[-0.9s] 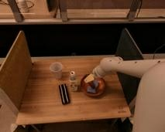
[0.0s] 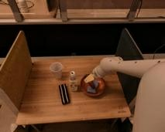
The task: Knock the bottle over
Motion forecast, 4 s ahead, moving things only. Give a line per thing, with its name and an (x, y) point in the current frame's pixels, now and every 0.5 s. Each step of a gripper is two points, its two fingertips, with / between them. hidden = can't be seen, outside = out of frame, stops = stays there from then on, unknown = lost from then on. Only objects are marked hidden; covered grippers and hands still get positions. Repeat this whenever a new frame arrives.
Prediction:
small white bottle: (73, 82) (73, 82) (73, 82) (73, 82) (73, 82) (73, 82) (73, 82) (71, 77) (71, 75)
robot's right gripper: (85, 81)/(96, 73) (85, 81)/(96, 73) (88, 79)/(93, 75) (91, 79)/(92, 79) (88, 85)/(89, 85) (79, 88)/(80, 88) (74, 91)/(74, 90) (72, 77)/(73, 76) (75, 65)/(75, 64)

